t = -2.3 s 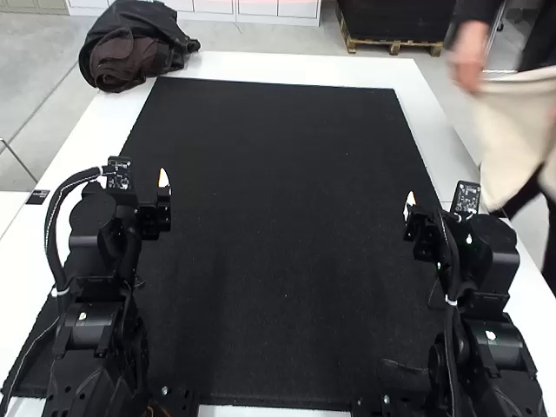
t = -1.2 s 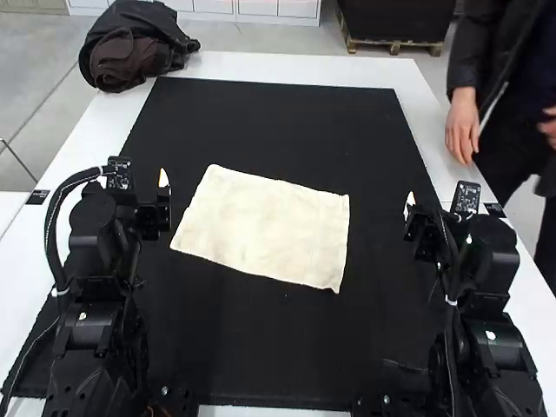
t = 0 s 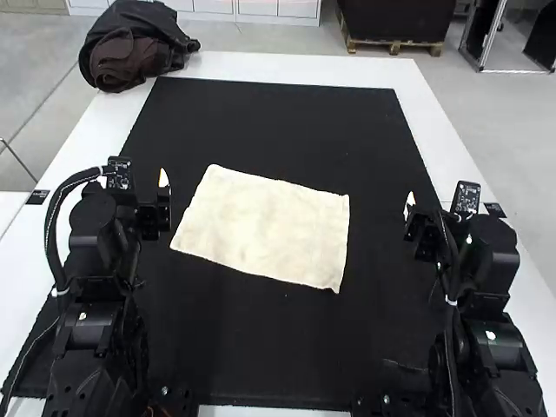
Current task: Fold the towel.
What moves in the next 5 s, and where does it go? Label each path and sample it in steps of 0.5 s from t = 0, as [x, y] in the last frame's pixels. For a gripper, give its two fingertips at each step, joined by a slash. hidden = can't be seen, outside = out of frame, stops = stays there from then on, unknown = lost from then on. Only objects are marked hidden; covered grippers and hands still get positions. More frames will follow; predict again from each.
robot's left gripper: [116, 174]/[163, 173] [116, 174]/[163, 173] [116, 174]/[163, 173] [116, 174]/[163, 173] [90, 124]/[146, 124] [89, 36]/[145, 43] [140, 128]/[178, 137] [168, 165]/[200, 172] [178, 173]/[207, 178] [186, 175]/[215, 180] [193, 173]/[220, 177]
robot's right gripper: [413, 194]/[457, 198] [413, 194]/[457, 198] [413, 194]/[457, 197] [413, 194]/[457, 197] [426, 158]/[476, 155] [437, 61]/[491, 54] [380, 172]/[414, 175] [374, 183]/[407, 187] [351, 195]/[381, 196] [344, 194]/[372, 196] [333, 196]/[360, 198]

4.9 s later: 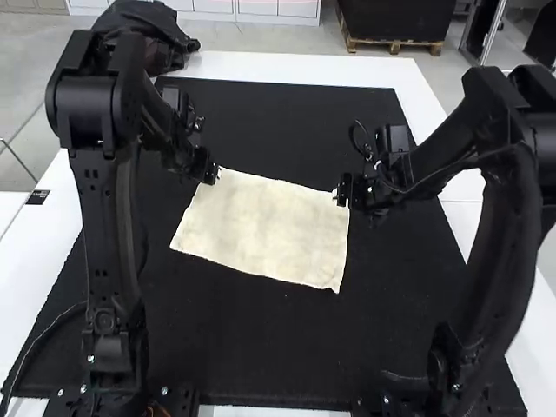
cream towel: [266, 227] [266, 227] [266, 227] [265, 226] [265, 225] [266, 224] [267, 223] [265, 229] [264, 234] [263, 237] [263, 244]
robot's left gripper: [192, 168]/[220, 172] [193, 175]/[221, 179] [192, 179]/[219, 183] [206, 180]/[206, 180] [205, 177]/[205, 177] [204, 165]/[204, 165] [202, 166]/[202, 166] [199, 177]/[199, 177] [196, 183]/[196, 183] [186, 188]/[186, 188] [184, 206]/[184, 206]
robot's right gripper: [335, 193]/[362, 195] [329, 200]/[355, 202] [326, 200]/[352, 202] [341, 203]/[341, 203] [344, 195]/[344, 195] [355, 190]/[355, 190] [356, 189]/[356, 189] [355, 210]/[355, 210] [356, 216]/[356, 216] [357, 218]/[357, 218] [358, 236]/[358, 236]

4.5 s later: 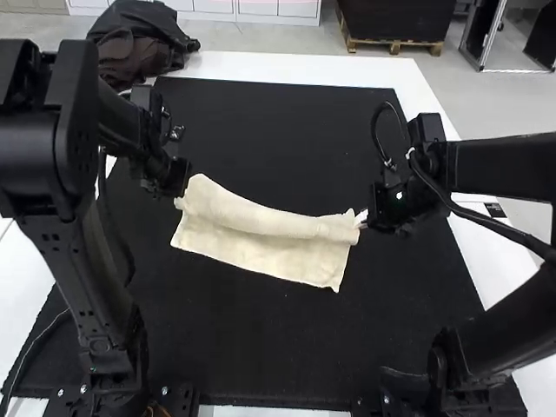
cream towel: [263, 237] [263, 244] [262, 245] [261, 248] [260, 249] [260, 249] [260, 249] [258, 249] [260, 238] [251, 229] [237, 226]
robot's left gripper: [186, 188]/[186, 188] [184, 206]/[184, 206] [184, 212]/[184, 212] [158, 203]/[192, 211] [135, 186]/[172, 189] [132, 178]/[170, 179] [131, 174]/[169, 173] [130, 170]/[168, 169] [130, 169]/[168, 168] [129, 168]/[168, 166] [126, 163]/[165, 161]
robot's right gripper: [357, 218]/[357, 218] [358, 236]/[358, 236] [354, 236]/[354, 236] [343, 246]/[370, 246] [341, 252]/[367, 252] [329, 256]/[355, 256] [322, 254]/[348, 255] [328, 261]/[329, 261] [334, 230]/[334, 230] [304, 202]/[304, 202] [266, 185]/[266, 185]

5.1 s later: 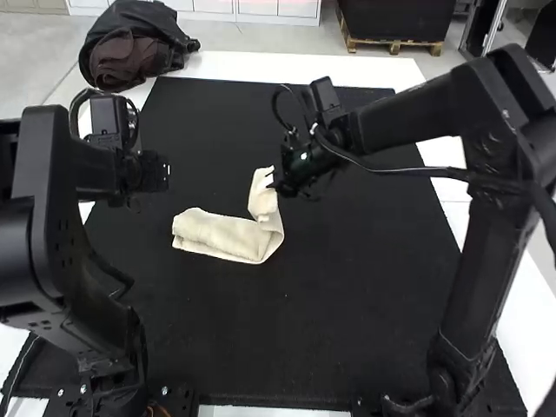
cream towel: [235, 225] [226, 224] [217, 224] [210, 226] stops
robot's left gripper: [125, 168]/[165, 165] [111, 173]/[152, 166] [99, 181]/[141, 173] [99, 181]/[140, 173] [98, 177]/[140, 169] [97, 174]/[139, 166] [97, 172]/[139, 164] [97, 171]/[139, 163] [97, 171]/[138, 162] [104, 104]/[147, 98] [122, 25]/[169, 22]
robot's right gripper: [259, 186]/[259, 186] [229, 191]/[229, 191] [209, 189]/[209, 189] [180, 184]/[201, 186] [204, 160]/[204, 160] [203, 183]/[203, 183] [193, 201]/[193, 201] [194, 217]/[194, 217] [195, 223]/[195, 223] [204, 77]/[212, 84] outside

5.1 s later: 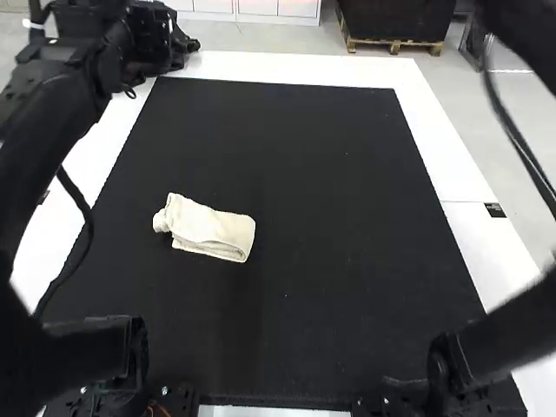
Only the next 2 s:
robot's left gripper: [117, 17]/[166, 14] outside outside [59, 73]/[123, 65] [91, 158]/[143, 148]
robot's right gripper: outside outside outside [458, 91]/[522, 89] [426, 185]/[473, 190]

